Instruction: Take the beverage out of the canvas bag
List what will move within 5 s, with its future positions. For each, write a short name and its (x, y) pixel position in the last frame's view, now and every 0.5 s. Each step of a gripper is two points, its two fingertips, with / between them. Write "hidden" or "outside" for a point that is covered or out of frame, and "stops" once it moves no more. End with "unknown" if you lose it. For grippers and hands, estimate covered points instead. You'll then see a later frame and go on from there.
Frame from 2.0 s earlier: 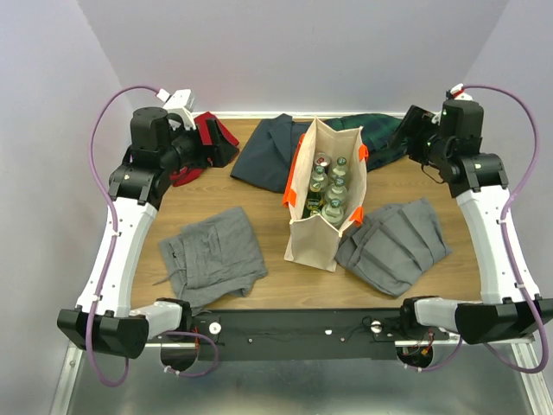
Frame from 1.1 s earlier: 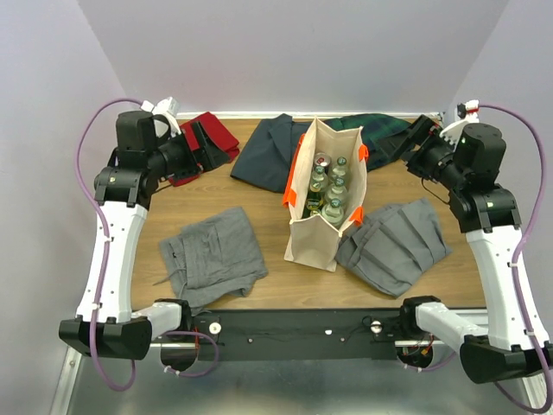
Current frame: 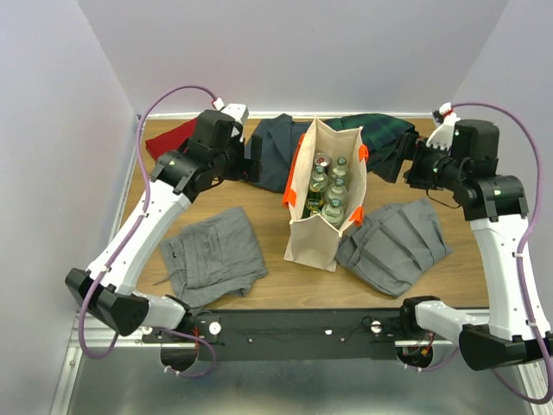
robot's left gripper: (228, 164)/(259, 168) (238, 162)/(269, 167) (271, 166)/(300, 177) (291, 185)/(318, 200) (286, 208)/(311, 224) (282, 219)/(307, 235) (285, 220)/(309, 238) (284, 203)/(311, 220) (306, 169)/(336, 185) (307, 206)/(332, 222) (303, 215)/(329, 231)
robot's right gripper: (375, 170)/(403, 174) (363, 191)/(389, 195) (354, 210)/(377, 214) (353, 217)/(376, 219) (352, 216)/(375, 220) (344, 219)/(364, 221) (344, 235)/(365, 235) (345, 243)/(365, 243) stops

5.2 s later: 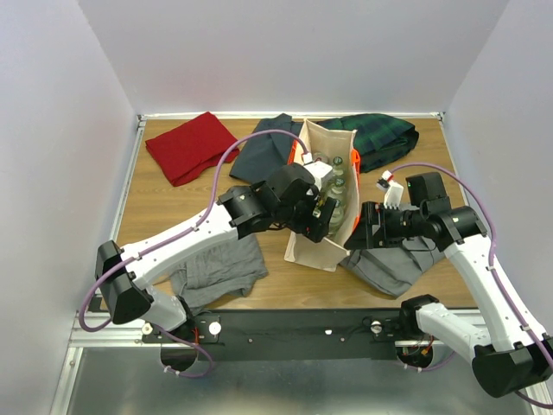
robot's left gripper: (301, 216)/(327, 232) (293, 215)/(321, 229) (313, 199)/(342, 213) (305, 210)/(333, 225) (300, 212)/(329, 226) (305, 213)/(326, 223) (311, 217)/(318, 220) (312, 217)/(318, 220) (314, 215)/(319, 218) (318, 212)/(318, 212) (309, 207)/(327, 217)
robot's right gripper: (345, 246)/(365, 246) (344, 250)/(362, 250) (341, 256)/(359, 255) (346, 248)/(368, 246) (361, 217)/(389, 214) (371, 208)/(403, 206) (373, 207)/(405, 205) stops

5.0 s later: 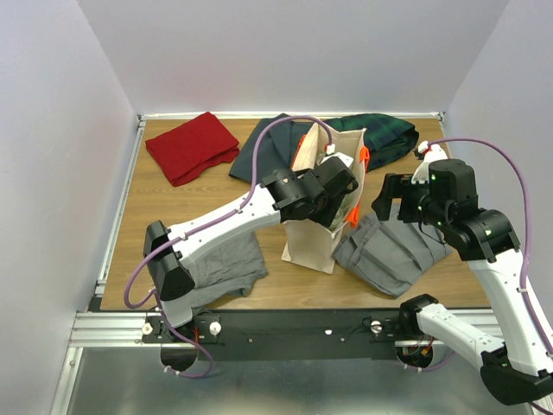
robot's left gripper: (309, 207)/(327, 217) (308, 209)/(327, 219) (320, 212)/(320, 212) (312, 209)/(326, 216) (305, 197)/(332, 211) (303, 194)/(330, 208) (298, 207)/(321, 219) (294, 210)/(313, 219) (298, 215)/(312, 222) (302, 226)/(312, 231) (300, 227)/(315, 235)
robot's right gripper: (374, 204)/(406, 202) (374, 204)/(406, 203) (373, 205)/(405, 203) (373, 205)/(405, 203) (374, 201)/(406, 202) (379, 200)/(412, 200) (355, 208)/(382, 202) (339, 219)/(360, 212) (342, 240)/(361, 233) (339, 220)/(359, 212) (339, 231)/(359, 225)

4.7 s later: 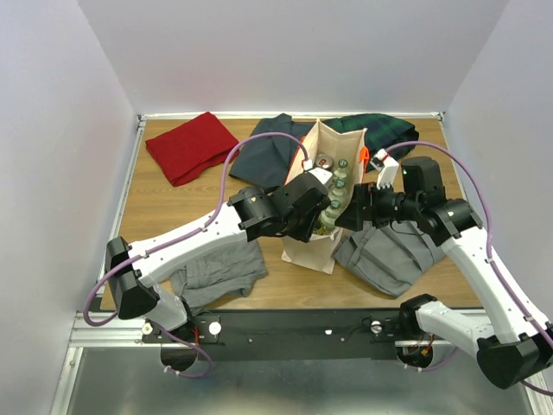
robot's left gripper: (301, 228)/(311, 233) (299, 224)/(320, 234) (307, 212)/(333, 225) (308, 215)/(331, 226) (308, 217)/(328, 227) (309, 217)/(325, 225) (308, 212)/(330, 222) (309, 212)/(327, 220) (310, 213)/(326, 220) (313, 214)/(320, 218) (314, 213)/(321, 217)
robot's right gripper: (336, 222)/(357, 217) (341, 237)/(361, 232) (342, 245)/(362, 240) stops

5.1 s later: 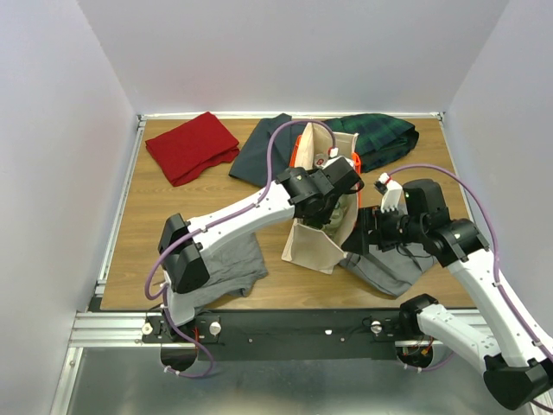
green glass bottle: (314, 224) (314, 220) (314, 218) (314, 214) (314, 210) (314, 206) (314, 199) (312, 189) (302, 163) (271, 161) (251, 171)
robot's left gripper: (315, 212)/(322, 216) (313, 205)/(321, 209) (313, 203)/(321, 207) (314, 198)/(321, 202) (316, 192)/(323, 196) (316, 185)/(324, 190) (314, 173)/(322, 178) (310, 163)/(319, 168) (295, 139)/(304, 143) (268, 129)/(279, 133) (246, 141)/(255, 144)
robot's right gripper: (342, 247)/(364, 241) (343, 247)/(365, 241) (344, 247)/(366, 240) (347, 245)/(370, 239) (351, 244)/(375, 237) (352, 244)/(376, 237) (355, 243)/(379, 237) stops

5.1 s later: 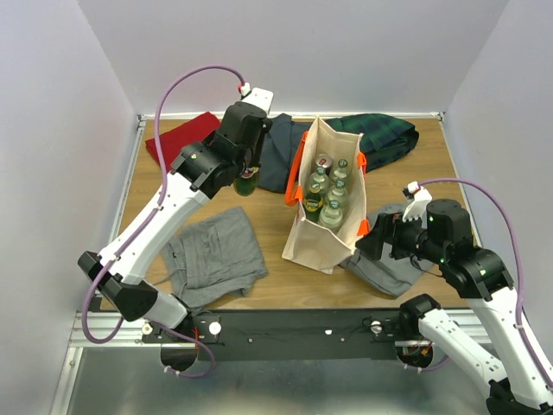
green glass bottle: (247, 173) (246, 176) (244, 180) (244, 185) (245, 187) (245, 186) (246, 182) (248, 177) stops
robot's left gripper: (246, 144)/(255, 147) (244, 151)/(253, 153) (239, 154)/(247, 155) (240, 161)/(248, 163) (240, 163)/(248, 164) (239, 164)/(247, 165) (240, 157)/(248, 158) (242, 154)/(249, 155) (241, 155)/(249, 156) (236, 156)/(251, 156) (223, 144)/(253, 146)
robot's right gripper: (357, 243)/(382, 238) (356, 242)/(381, 238) (356, 242)/(381, 238) (360, 240)/(386, 236) (368, 230)/(396, 227) stops

